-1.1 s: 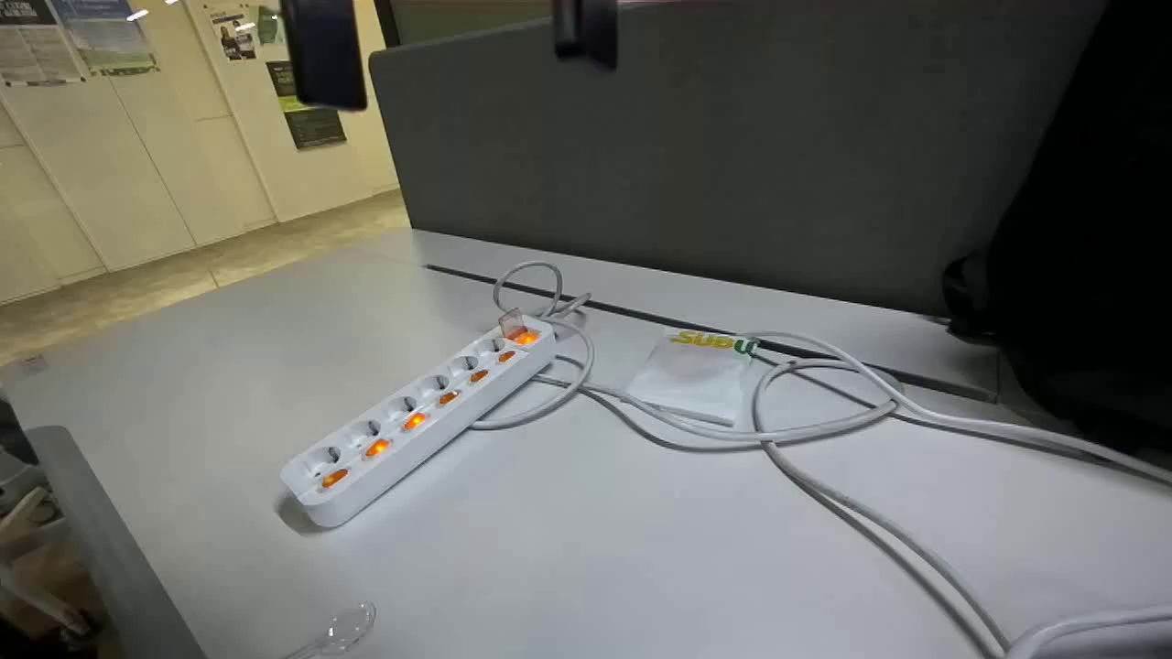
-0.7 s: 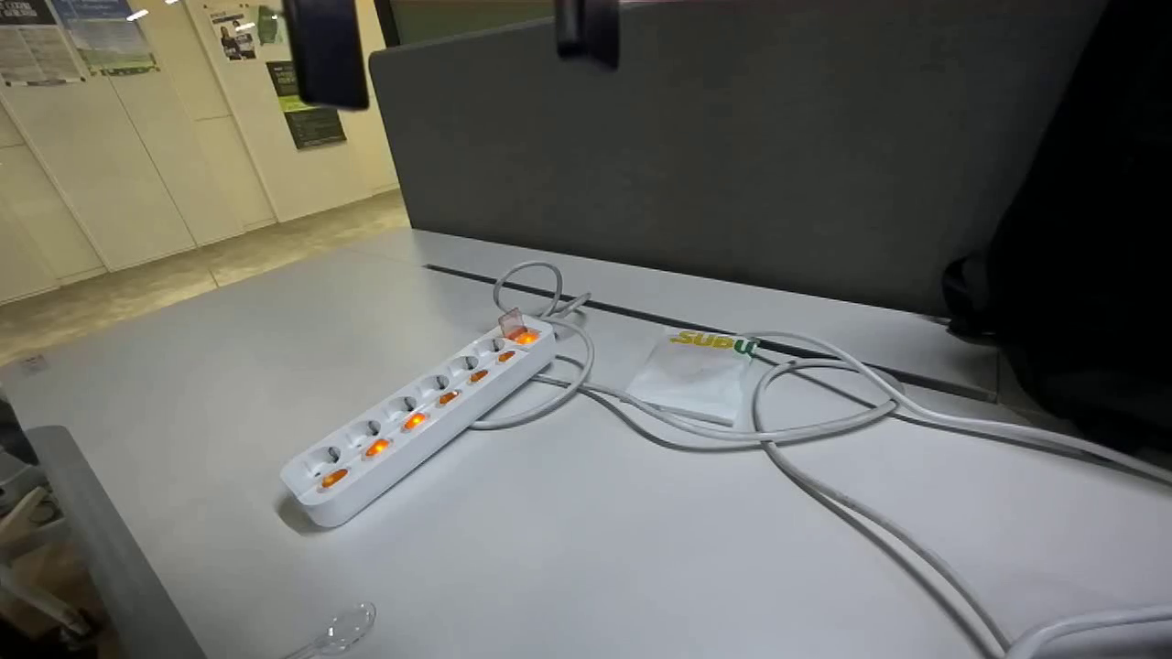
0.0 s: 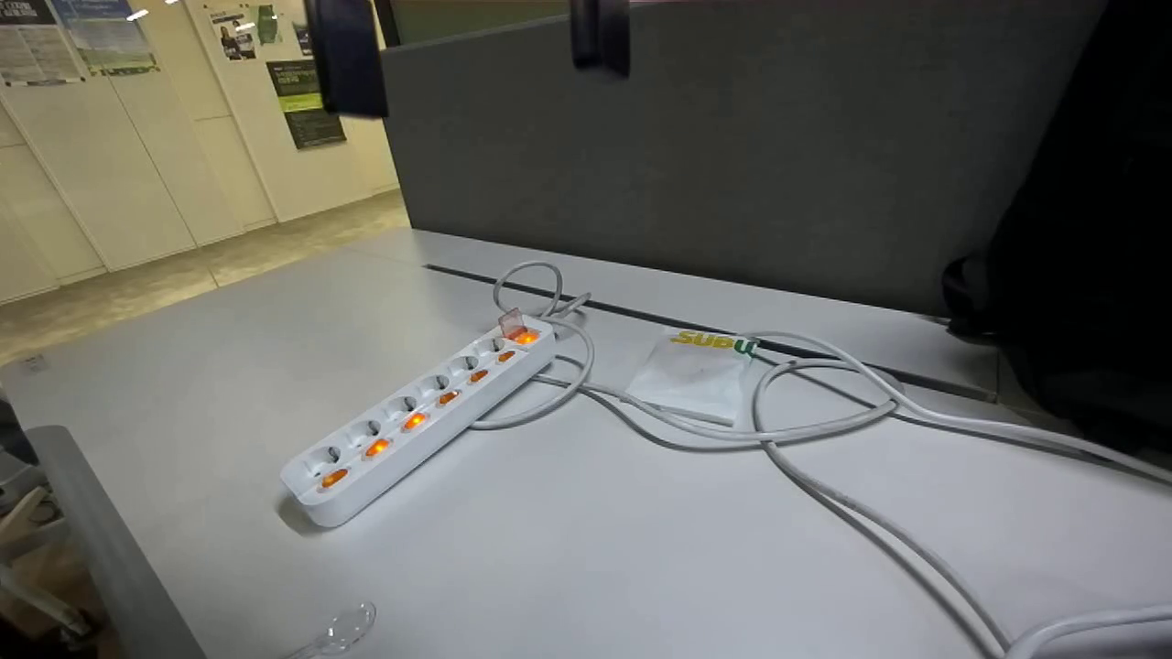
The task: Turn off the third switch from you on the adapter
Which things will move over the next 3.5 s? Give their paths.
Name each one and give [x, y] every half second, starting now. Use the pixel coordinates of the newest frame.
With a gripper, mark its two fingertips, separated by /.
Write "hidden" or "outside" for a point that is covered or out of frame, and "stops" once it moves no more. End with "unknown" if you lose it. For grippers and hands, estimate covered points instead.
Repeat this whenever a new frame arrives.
black robot gripper: [359, 113]/[601, 71] [428, 251]/[570, 232] [459, 351]/[520, 346] [437, 392]/[448, 390] [432, 390]/[443, 388] [420, 397]/[429, 396] [412, 404]/[421, 402] [409, 409]/[418, 407]

